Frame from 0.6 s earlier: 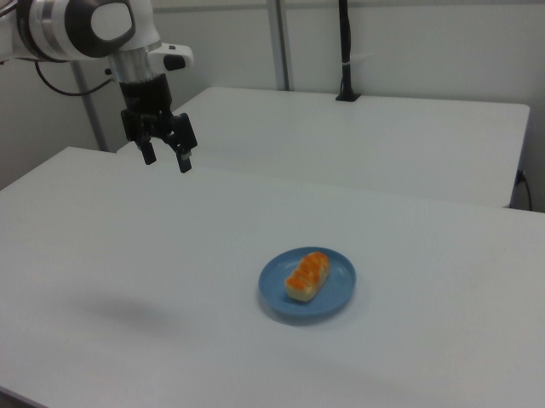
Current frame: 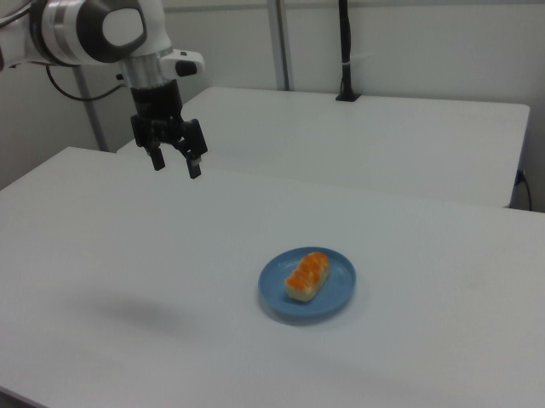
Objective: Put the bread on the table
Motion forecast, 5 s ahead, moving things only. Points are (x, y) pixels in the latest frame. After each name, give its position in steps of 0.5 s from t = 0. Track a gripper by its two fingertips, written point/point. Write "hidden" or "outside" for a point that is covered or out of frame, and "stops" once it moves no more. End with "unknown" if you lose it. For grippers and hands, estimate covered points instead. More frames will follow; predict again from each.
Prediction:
orange-topped bread: (307, 276) (307, 276) (307, 276) (307, 276) (307, 276) (305, 268) (286, 258) (248, 247) (209, 236) (164, 234) (119, 233)
gripper: (195, 176)/(162, 170) (269, 210)/(232, 203) (319, 258)/(281, 251) (321, 274)/(289, 268) (321, 279)/(295, 274) (317, 277)/(301, 274) (288, 250)/(272, 247) (246, 234)/(232, 232) (216, 235)/(201, 233) (178, 234)/(164, 232) (114, 232)/(101, 230)

